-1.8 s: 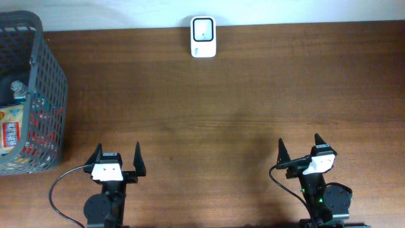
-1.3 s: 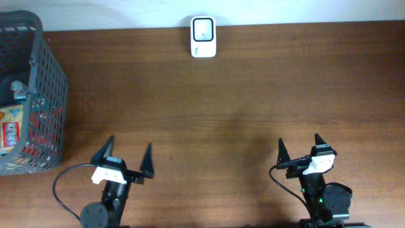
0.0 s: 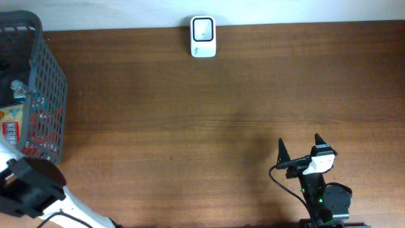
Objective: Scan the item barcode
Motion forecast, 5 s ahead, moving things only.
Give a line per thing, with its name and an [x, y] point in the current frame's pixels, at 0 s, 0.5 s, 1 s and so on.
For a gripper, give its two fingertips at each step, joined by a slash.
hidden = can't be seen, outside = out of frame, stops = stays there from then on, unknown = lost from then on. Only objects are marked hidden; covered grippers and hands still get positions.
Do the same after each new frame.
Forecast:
blue mouthwash bottle: [28, 98] [28, 98] [28, 98] [42, 93] [113, 68] [184, 43] [214, 59] [245, 74] [251, 77] stops
robot's left gripper: outside/[4, 61] [15, 101]/[37, 88] [10, 92]/[32, 80] [21, 86]/[28, 82] outside [165, 7]/[173, 6] [252, 51]/[259, 53] [252, 43]/[273, 51] [15, 14]/outside [5, 122]/[31, 101] [30, 141]/[51, 125]

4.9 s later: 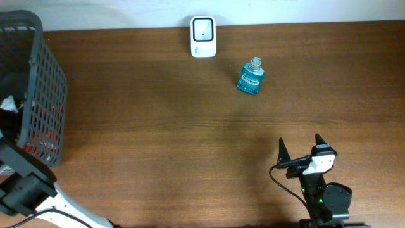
red candy pouch: [40, 131] [41, 129] [42, 128] [92, 117] [155, 104] [218, 91] [213, 92] stops
robot's left gripper: [27, 143]/[47, 127] [38, 133]/[38, 133] [24, 125]/[49, 110] [42, 127]/[42, 126] [37, 24]/[38, 24] [216, 92]/[217, 92] [143, 48]/[173, 40] outside [4, 133]/[36, 120] [9, 146]/[39, 135] [14, 131]/[16, 130]

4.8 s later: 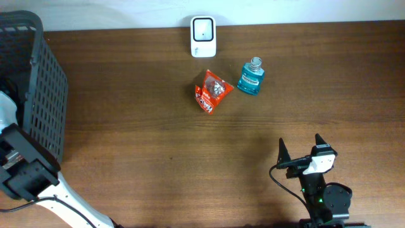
yellow snack bag: hidden [16, 125] [16, 123] [85, 57] [166, 81] [176, 88] [173, 87] stops
small black and red foil packet: hidden hidden hidden hidden [35, 152] [35, 152] [35, 152] hidden hidden hidden [48, 61]
robot's left gripper: [26, 142]/[26, 142] [7, 142]/[38, 127] [29, 130]/[29, 130] [44, 43]/[44, 43] [188, 86]/[188, 86] [127, 38]/[150, 35] outside/[15, 112] [26, 154]/[45, 126] [39, 158]/[49, 145] [36, 142]/[36, 142] [51, 27]/[51, 27]

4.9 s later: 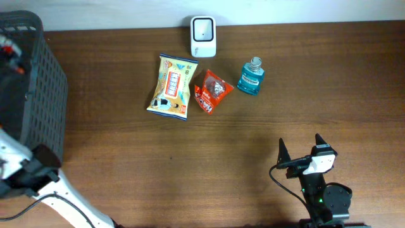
small black and red foil packet: [11, 54] [195, 85] [198, 89] stops
small orange pack: [1, 132] [1, 132] [1, 132] hidden hidden hidden hidden hidden [183, 90] stops
robot's left gripper: [11, 53]/[11, 53] [193, 77]/[193, 77] [174, 69]/[202, 68] outside outside/[6, 126] outside/[4, 133] outside [114, 29]/[114, 29] [168, 86]/[196, 86] [118, 103]/[151, 96] [120, 108]/[153, 101]
robot's right gripper: [282, 139]/[315, 135] [282, 139]/[315, 135] [282, 139]/[315, 135] [282, 139]/[315, 135] [282, 139]/[315, 135] [282, 139]/[315, 135] [282, 139]/[315, 135] [282, 139]/[315, 135] [282, 139]/[315, 135] [282, 139]/[315, 135] [258, 164]/[286, 136]

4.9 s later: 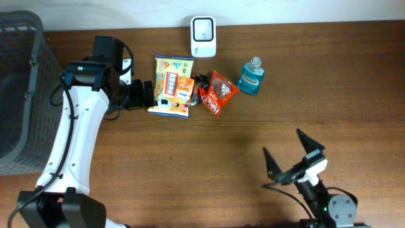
blue mouthwash bottle: [251, 77] [251, 77] [251, 77] [254, 91] [257, 104] [261, 112] [262, 112] [251, 95] [224, 51] [213, 24] [292, 58]
robot's right gripper: [266, 148]/[296, 130] [262, 101]/[285, 72] [251, 61]/[285, 65] [246, 59]/[262, 61] [260, 72]/[266, 72] [260, 83]/[282, 86] [246, 115]/[273, 113] [242, 78]/[256, 78] [193, 24]/[206, 27] [202, 23]/[214, 28] [312, 21]/[322, 32]

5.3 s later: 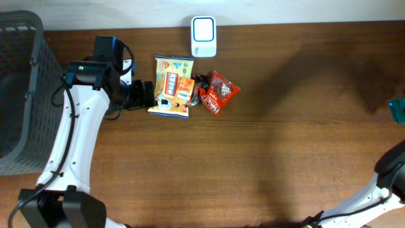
blue mouthwash bottle: [400, 110] [399, 116] [399, 123] [399, 127] stops
red candy pouch: [218, 93] [217, 96] [216, 98] [217, 103] [219, 106] [219, 105] [219, 105] [219, 105] [220, 96] [218, 94] [223, 68]
robot's right gripper: outside outside [230, 71]/[233, 72] [221, 99]/[222, 99] [218, 107]/[218, 107] [223, 93]/[223, 93] [224, 96]/[247, 94] [214, 103]/[229, 110] [221, 90]/[221, 90] [217, 97]/[224, 98] [221, 56]/[221, 57]

